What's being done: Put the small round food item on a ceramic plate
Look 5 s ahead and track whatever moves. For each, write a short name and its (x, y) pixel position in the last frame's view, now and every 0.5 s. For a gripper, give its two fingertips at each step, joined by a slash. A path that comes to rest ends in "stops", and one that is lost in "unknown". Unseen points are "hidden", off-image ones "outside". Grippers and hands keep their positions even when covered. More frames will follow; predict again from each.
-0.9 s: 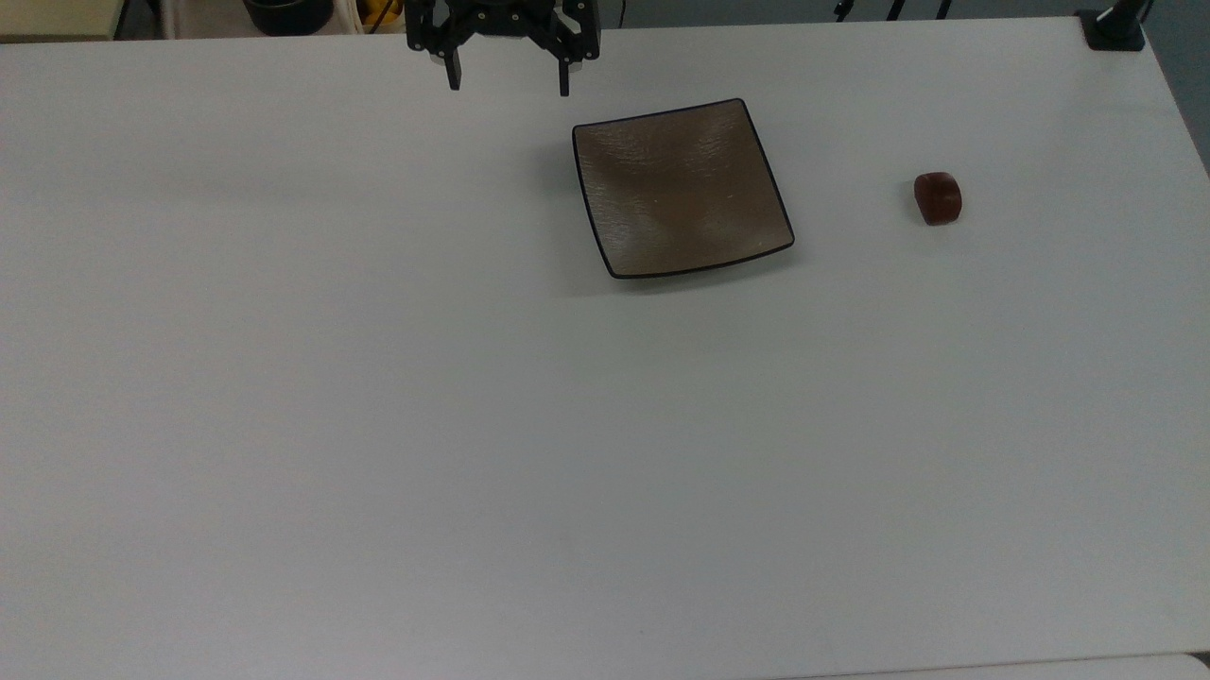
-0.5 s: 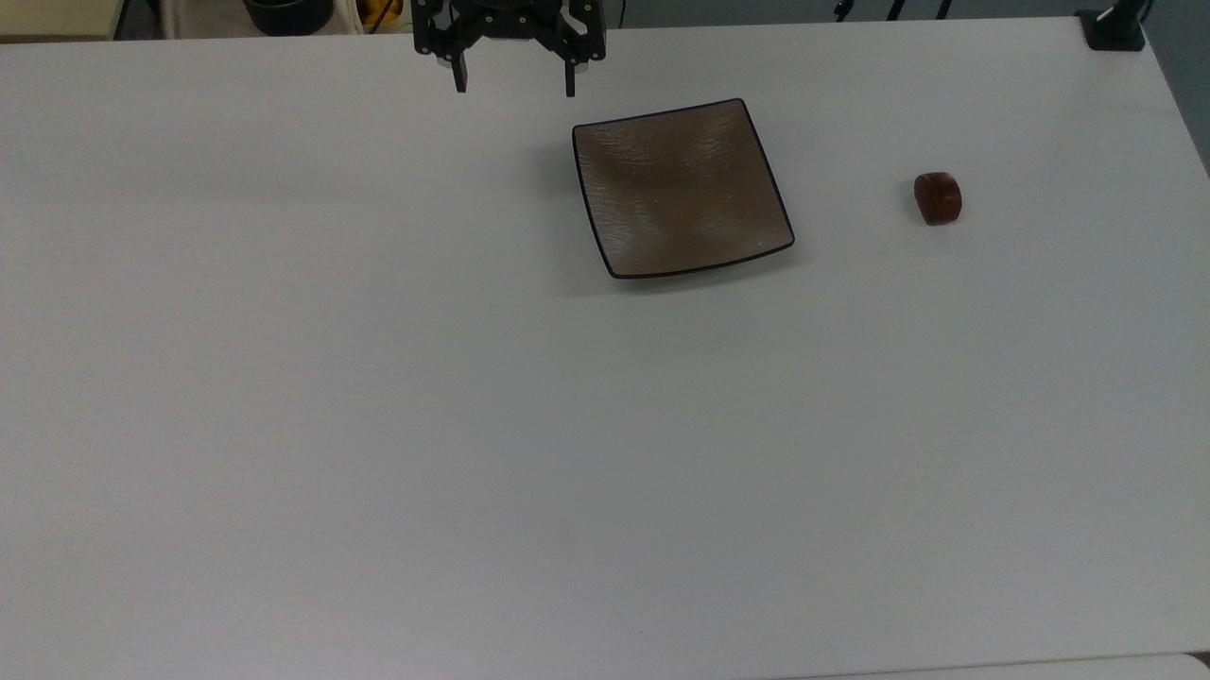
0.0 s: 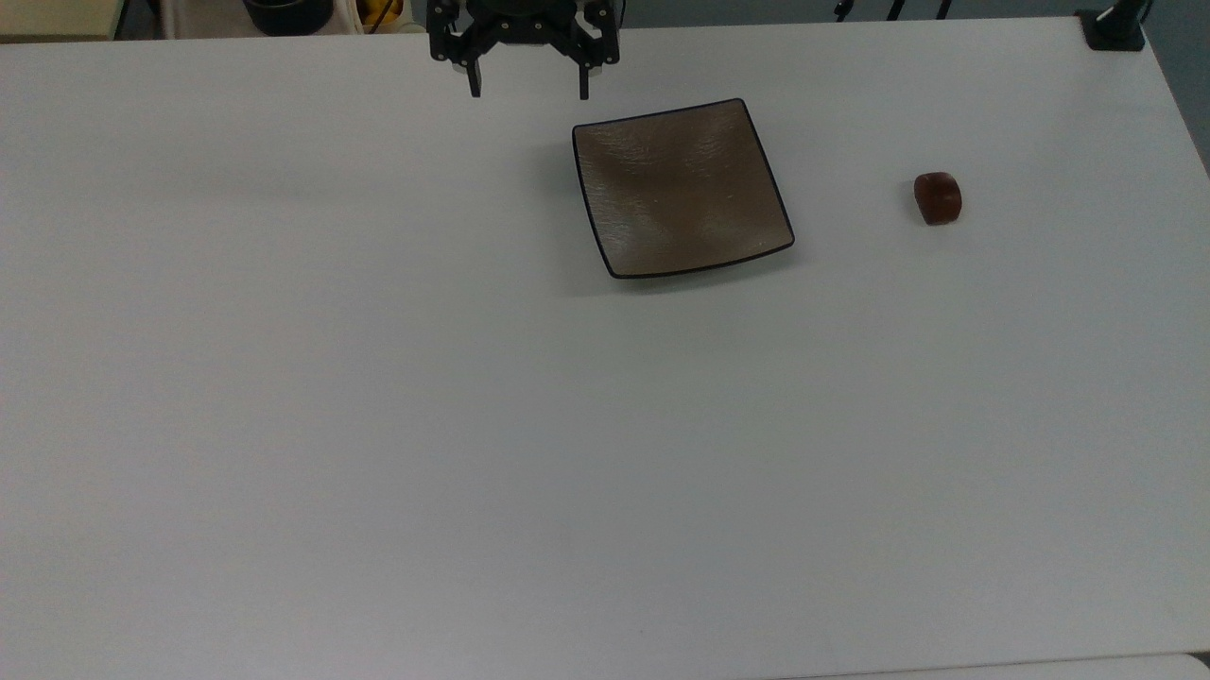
small dark red food item: (938, 198) (938, 198) (938, 198) (938, 198) (939, 199) (941, 198) (902, 177) (819, 168) (747, 174) (678, 178) (661, 197)
gripper: (480, 89)/(578, 92) (586, 118)/(680, 109) (781, 137)/(866, 120) (887, 172)/(960, 156) (908, 205)/(974, 193) (933, 219)/(952, 216) (912, 204)/(924, 202) (800, 176)/(811, 174) (711, 191)/(725, 189) (675, 193)/(748, 183) (650, 186)/(729, 179)

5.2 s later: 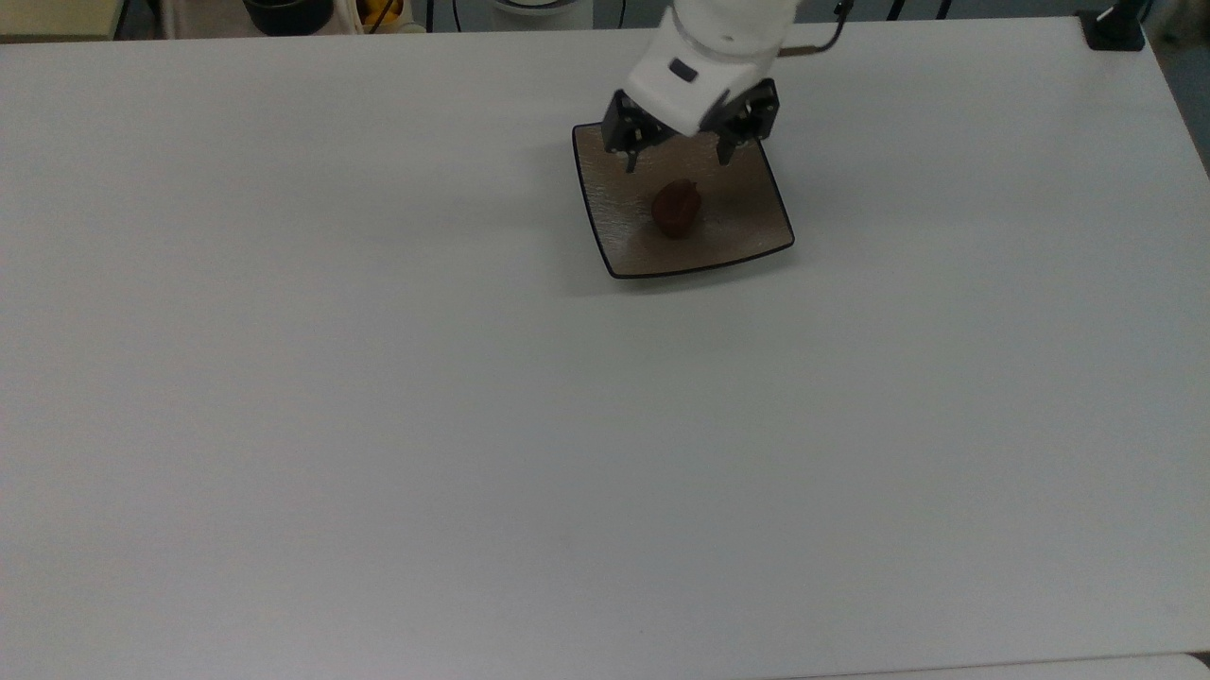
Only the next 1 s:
gripper: (631, 162)/(717, 155) (481, 41)/(581, 41) (444, 51)/(541, 54)

